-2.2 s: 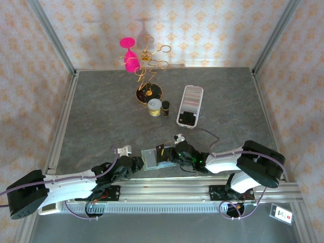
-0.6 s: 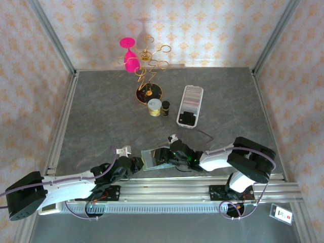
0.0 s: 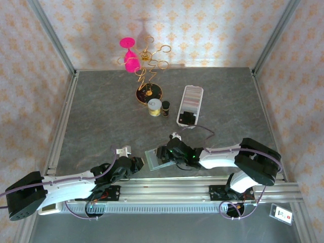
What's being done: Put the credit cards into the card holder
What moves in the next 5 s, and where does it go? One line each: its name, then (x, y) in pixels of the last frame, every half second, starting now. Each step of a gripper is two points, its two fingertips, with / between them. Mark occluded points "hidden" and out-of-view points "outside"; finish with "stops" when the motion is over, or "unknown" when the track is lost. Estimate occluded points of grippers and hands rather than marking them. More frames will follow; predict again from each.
black credit card: (158, 157) (157, 157) (151, 159) (151, 160) (151, 160) (151, 160) (151, 160) (151, 160) hidden hidden hidden
robot's left gripper: (142, 161)/(143, 160) (143, 161)/(144, 160) (143, 160)/(144, 160) (143, 160)/(144, 160) (143, 161)/(144, 160) (142, 161)/(144, 160) (143, 161)/(144, 160) (141, 159)/(142, 159) (126, 153)/(128, 152) (119, 149)/(124, 146) (142, 149)/(147, 146)
robot's right gripper: (158, 152)/(166, 153) (161, 154)/(164, 154) (154, 156)/(157, 156) (157, 154)/(164, 154) (163, 157)/(171, 157) (158, 158)/(163, 158) (153, 158)/(157, 159) (146, 159)/(150, 159) (138, 156)/(142, 156) (140, 138)/(143, 139) (176, 101)/(182, 96)

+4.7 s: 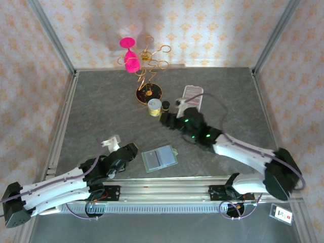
black credit card: hidden (188, 118) (188, 118) (188, 118) (188, 118) (188, 118) (188, 118) (188, 117) (189, 111) (183, 111) (173, 113)
robot's left gripper: (129, 149)/(134, 145) (143, 151)/(148, 149) (144, 157)/(148, 156) (144, 157)/(148, 156) (145, 158)/(148, 157) (145, 158)/(148, 157) (145, 159)/(148, 158) (144, 159)/(148, 158) (145, 151)/(149, 150) (153, 134)/(154, 132) (153, 124)/(152, 122)
robot's right gripper: (160, 115)/(165, 115) (183, 95)/(189, 88) (186, 113)/(191, 106) (185, 115)/(190, 107) (185, 117)/(189, 110) (186, 118)/(188, 112) (185, 121)/(187, 116) (186, 121)/(186, 121) (189, 106)/(189, 106) (184, 121)/(184, 121) (172, 120)/(172, 120)

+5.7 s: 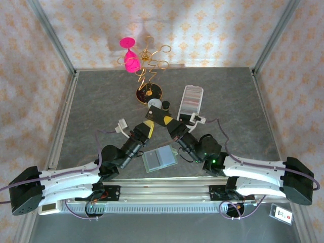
black credit card: (158, 116) (160, 115) (156, 119) (151, 121) (162, 132) (164, 135) (165, 139) (167, 150) (164, 152) (162, 155) (161, 156)
robot's left gripper: (153, 122)/(152, 121) (152, 121)/(152, 120) (152, 120)/(152, 120) (148, 122)/(148, 122) (160, 133)/(160, 133) (161, 135)/(161, 135) (158, 132)/(159, 135) (141, 149)/(146, 147) (140, 156)/(145, 154) (141, 158)/(145, 156) (141, 160)/(145, 158)
robot's right gripper: (166, 117)/(166, 117) (167, 116)/(167, 116) (163, 120)/(163, 120) (175, 118)/(182, 115) (161, 130)/(164, 126) (165, 130)/(166, 128) (167, 130)/(167, 130) (170, 147)/(170, 147) (165, 149)/(165, 149) (164, 151)/(164, 151) (163, 152)/(163, 152)

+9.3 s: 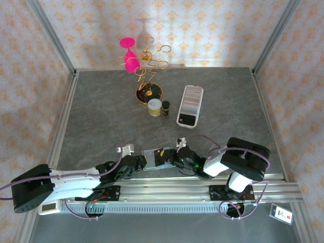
robot's right gripper: (162, 153)/(162, 153) (164, 152)/(164, 152) (164, 152)/(164, 152) (162, 152)/(162, 152) (161, 153)/(161, 153) (157, 151)/(160, 152) (160, 149)/(165, 151) (155, 151)/(160, 152) (160, 152)/(162, 152) (155, 154)/(156, 154) (160, 154)/(166, 155)

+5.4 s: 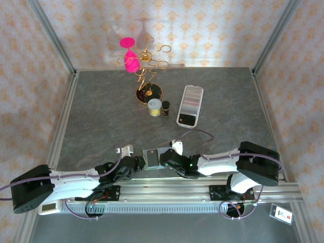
robot's left gripper: (143, 160)/(145, 159) (143, 160)/(145, 159) (143, 160)/(145, 159) (140, 161)/(142, 160) (138, 160)/(140, 159) (140, 153)/(143, 152) (140, 154)/(144, 153) stops
robot's right gripper: (162, 157)/(169, 157) (160, 156)/(166, 157) (160, 156)/(165, 157) (144, 155)/(152, 155) (148, 140)/(156, 140) (177, 112)/(186, 105) (186, 118)/(190, 108) (186, 118)/(189, 105) (187, 118)/(189, 106) (187, 114)/(189, 105) (188, 111)/(190, 102)

